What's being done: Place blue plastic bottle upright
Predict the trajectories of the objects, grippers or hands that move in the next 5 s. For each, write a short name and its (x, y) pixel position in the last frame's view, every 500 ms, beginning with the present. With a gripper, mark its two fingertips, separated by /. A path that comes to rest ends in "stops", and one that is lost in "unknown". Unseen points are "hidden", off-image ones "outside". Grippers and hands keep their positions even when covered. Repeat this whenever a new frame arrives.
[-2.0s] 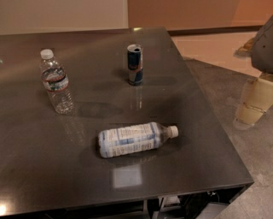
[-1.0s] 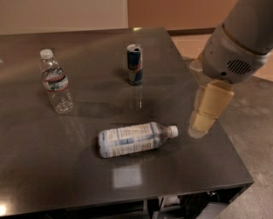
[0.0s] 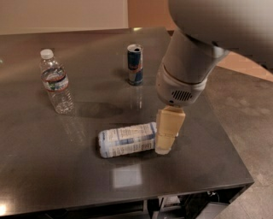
blue-labelled plastic bottle: (135, 139) (135, 139) (135, 139) (135, 139) (135, 139) (135, 141) (135, 142) (138, 133) (142, 123) (143, 115) (139, 108)
robot gripper: (162, 151)/(164, 81) (157, 158)/(158, 89) (154, 166)/(155, 96) (153, 171)/(153, 101) (151, 175)/(151, 106) (148, 161)/(148, 122) (147, 154)/(147, 129) (152, 144)/(147, 118) (156, 133)/(147, 107) (159, 123)/(144, 98) (157, 114)/(136, 90)

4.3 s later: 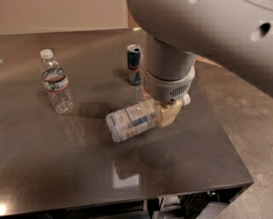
blue-labelled plastic bottle: (144, 117) (140, 110) (139, 107) (139, 106) (138, 101) (135, 102) (132, 104) (129, 102) (129, 101) (128, 100) (126, 97)
robot gripper: (160, 126)/(147, 100) (157, 117)/(139, 93) (157, 114)/(136, 90) (157, 112)/(135, 89) (157, 106)/(132, 88) (151, 103)/(125, 91) (146, 99)/(118, 95) (142, 96)/(115, 94) (142, 95)/(114, 94) (140, 93)/(113, 94) (136, 88)/(110, 92)

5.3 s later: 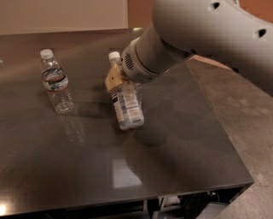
blue-labelled plastic bottle: (125, 94) (119, 90) (114, 85) (115, 82) (116, 82) (116, 80) (116, 79) (116, 84) (115, 91) (113, 96) (112, 99)
robot gripper: (132, 84)/(108, 91) (123, 77)/(102, 86) (117, 70)/(98, 81) (115, 66)/(99, 79) (115, 66)/(99, 80) (114, 64)/(100, 78) (113, 63)/(102, 80) (113, 69)/(104, 88) (113, 76)/(105, 95) (112, 81)/(105, 100) (111, 84)/(103, 103)

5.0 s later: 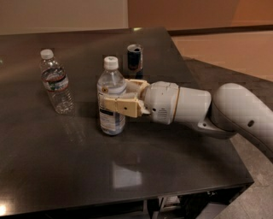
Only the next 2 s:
blue-labelled plastic bottle: (112, 99) (110, 101) (109, 104) (107, 107) (105, 109)
robot gripper: (111, 84)/(103, 103) (109, 86)/(102, 106) (105, 97)/(107, 100) (100, 112)/(117, 90) (95, 127)/(126, 80)

